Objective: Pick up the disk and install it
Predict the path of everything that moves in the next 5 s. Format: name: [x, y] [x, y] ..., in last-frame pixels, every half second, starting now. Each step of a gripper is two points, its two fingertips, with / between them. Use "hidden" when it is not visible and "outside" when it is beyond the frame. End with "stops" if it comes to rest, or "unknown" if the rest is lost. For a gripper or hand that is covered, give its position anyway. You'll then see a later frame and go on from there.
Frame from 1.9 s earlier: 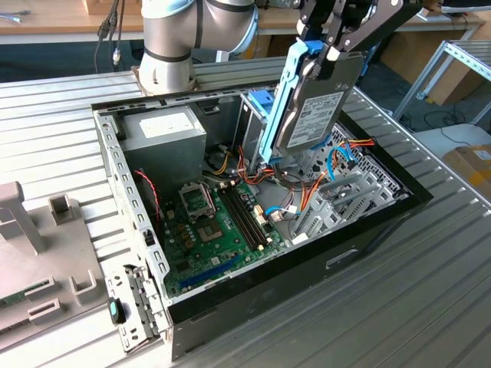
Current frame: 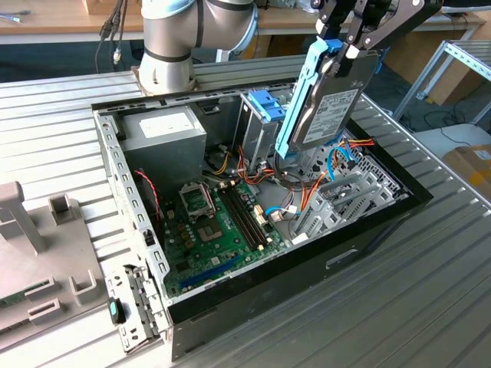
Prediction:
hard disk in blue caddy: [328, 101] [333, 100] [340, 99] [348, 98] [357, 104] [363, 109] [368, 114] [372, 119] [376, 123] [379, 127] [381, 131]
gripper: [323, 60]/[338, 74] [328, 60]/[343, 73] [333, 59]/[348, 72] [346, 57]/[362, 70] [352, 60]/[367, 73] [363, 71]/[380, 84] [372, 78]/[390, 92] [374, 82]/[392, 97] [377, 87]/[394, 101] [382, 91]/[398, 105] [384, 97]/[401, 111]

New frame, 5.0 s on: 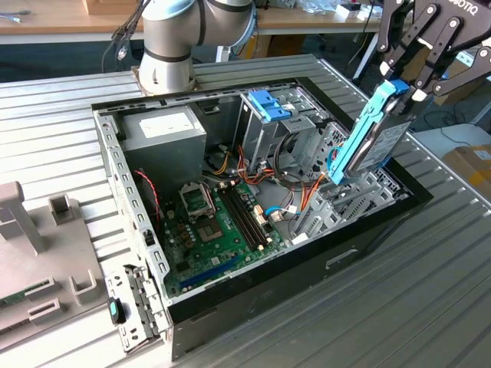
hard disk in blue caddy: [381, 131] [376, 135] [372, 134] [365, 129] [364, 128] [368, 131] [370, 133] [373, 135] [375, 139] [373, 143] [371, 146]
gripper: [384, 97]/[401, 111] [382, 104]/[399, 118] [374, 99]/[390, 113] [365, 92]/[380, 105] [365, 94]/[380, 107] [370, 97]/[385, 110] [373, 96]/[388, 109] [377, 101]/[392, 115] [379, 105]/[395, 118] [377, 109]/[392, 123] [376, 115]/[391, 128]

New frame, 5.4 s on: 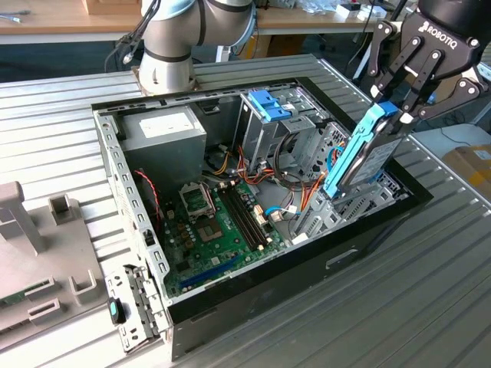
hard disk in blue caddy: [370, 149] [369, 151] [368, 154] [367, 155] [365, 157] [362, 162] [358, 167] [354, 173] [351, 179] [347, 186] [343, 193]
gripper: [375, 116]/[390, 130] [374, 120]/[389, 134] [373, 122]/[388, 136] [372, 121]/[386, 135] [370, 124]/[384, 138] [366, 131]/[380, 145] [365, 134]/[378, 148] [359, 143]/[372, 156] [354, 152]/[366, 165] [352, 155]/[364, 168] [351, 153]/[366, 170]

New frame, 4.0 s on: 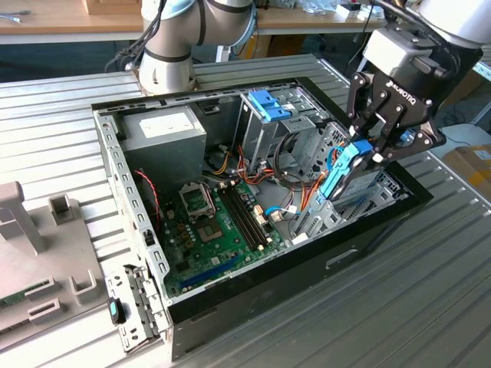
hard disk in blue caddy: [351, 179] [347, 186] [343, 193] [338, 200] [336, 205] stops
gripper: [354, 152]/[366, 165] [352, 155]/[364, 168] [351, 153]/[366, 170] [350, 153]/[366, 170] [352, 151]/[368, 168] [358, 148]/[374, 164] [359, 148]/[374, 164] [359, 147]/[374, 164] [359, 147]/[375, 164] [359, 144]/[375, 160] [359, 143]/[375, 158]

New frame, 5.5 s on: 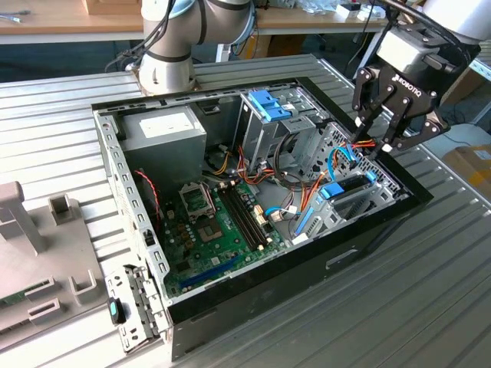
gripper: [359, 141]/[376, 156] [359, 137]/[375, 152] [359, 137]/[375, 152] [359, 136]/[375, 151] [358, 135]/[375, 149] [358, 133]/[375, 147] [358, 132]/[375, 146] [358, 132]/[375, 146] [358, 132]/[375, 146] [359, 131]/[376, 145] [362, 130]/[379, 143]

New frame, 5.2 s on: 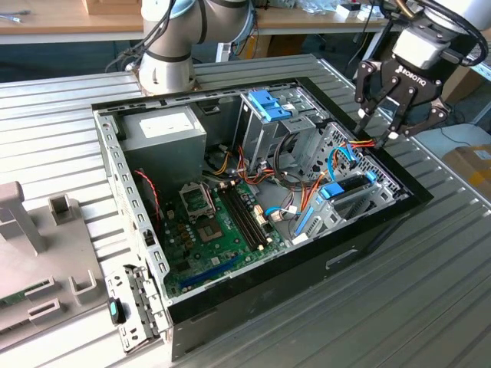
gripper: [362, 130]/[380, 143] [371, 130]/[390, 141] [372, 132]/[392, 142] [372, 137]/[391, 146] [371, 138]/[390, 147] [371, 140]/[390, 149] [370, 140]/[389, 148] [371, 140]/[389, 148] [373, 141]/[387, 148] stops

